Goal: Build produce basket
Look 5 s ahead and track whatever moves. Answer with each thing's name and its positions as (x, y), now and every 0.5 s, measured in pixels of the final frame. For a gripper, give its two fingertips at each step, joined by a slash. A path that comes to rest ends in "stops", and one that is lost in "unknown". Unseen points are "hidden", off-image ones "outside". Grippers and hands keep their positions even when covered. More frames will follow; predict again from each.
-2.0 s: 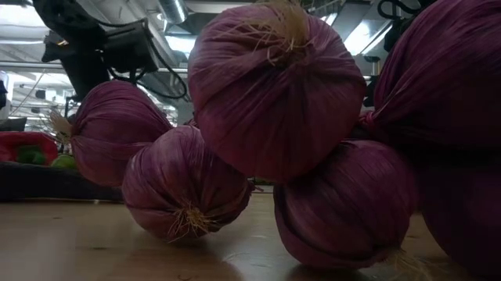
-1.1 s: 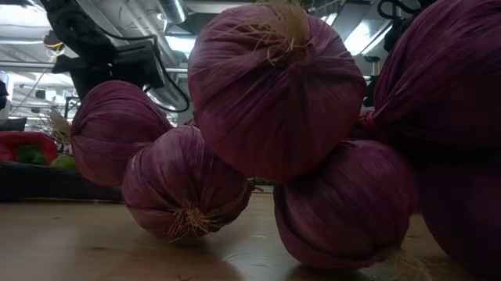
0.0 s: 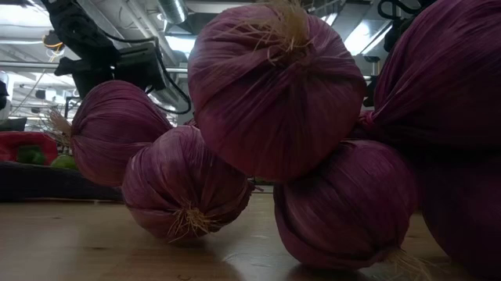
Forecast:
robot's left gripper: (123, 170)/(134, 171) (126, 171)/(136, 172) (126, 172)/(135, 173) (130, 172)/(131, 172) (145, 153)/(145, 153) (188, 94)/(188, 94) (210, 62)/(210, 62) (224, 67)/(224, 67) (225, 71)/(225, 71) stops

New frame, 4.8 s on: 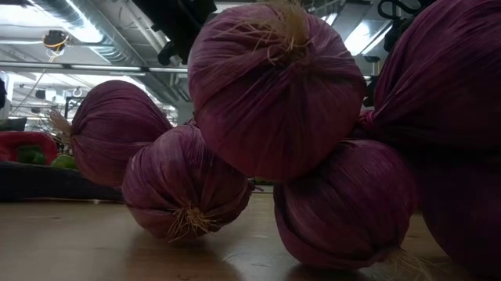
robot's left gripper: (224, 71)/(226, 71) (225, 71)/(226, 71) (225, 71)/(225, 71) (224, 71)/(226, 71) (215, 79)/(215, 79) (180, 77)/(180, 77) (131, 119)/(131, 119) (108, 122)/(108, 122) (101, 129)/(101, 129) (83, 115)/(84, 116) (56, 138)/(57, 138)

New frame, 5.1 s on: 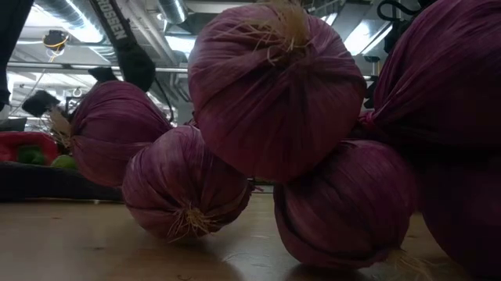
robot's left gripper: (54, 143)/(54, 143) (86, 162)/(86, 162) (114, 170)/(114, 170) (86, 150)/(87, 150) (111, 133)/(111, 134) (180, 123)/(181, 123) (172, 130)/(172, 130) (173, 144)/(174, 143) (175, 142)/(177, 142) (171, 141)/(178, 141) (176, 139)/(181, 141)

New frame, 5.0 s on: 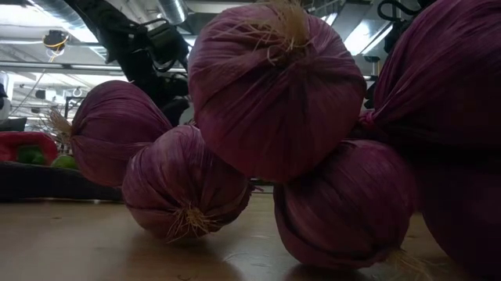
robot's left gripper: (176, 139)/(181, 141) (179, 143)/(184, 146) (181, 154)/(185, 158) (185, 155)/(188, 157) (185, 154)/(185, 154) (174, 117)/(174, 117) (177, 71)/(177, 71) (219, 36)/(219, 36) (227, 40)/(227, 40) (245, 54)/(245, 54) (242, 61)/(244, 60)

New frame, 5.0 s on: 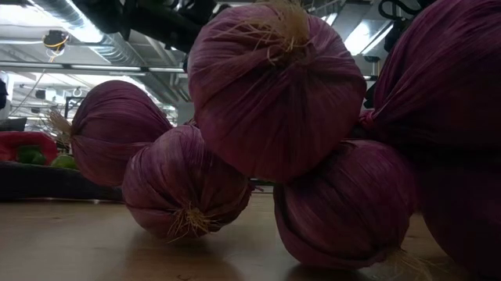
robot's left gripper: (242, 61)/(244, 60) (253, 49)/(256, 43) (244, 106)/(247, 103) (240, 112)/(243, 109) (232, 104)/(235, 102) (222, 86)/(226, 84) (207, 56)/(211, 54) (191, 73)/(195, 71) (140, 120)/(146, 118) (108, 139)/(112, 137) (95, 157)/(100, 153)

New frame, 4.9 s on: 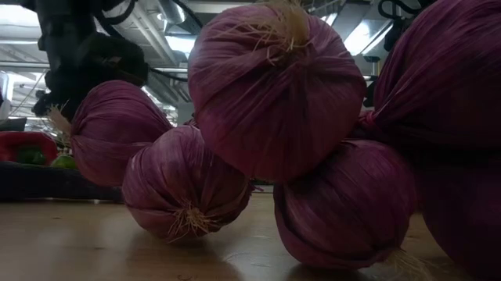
robot's left gripper: (99, 152)/(105, 148) (107, 171)/(112, 170) (145, 164)/(151, 163) (152, 131)/(153, 131) (93, 153)/(93, 153) (120, 168)/(120, 168) (134, 164)/(140, 163) (151, 159)/(160, 159) (157, 145)/(168, 140) (137, 138)/(148, 131) (143, 140)/(159, 132)

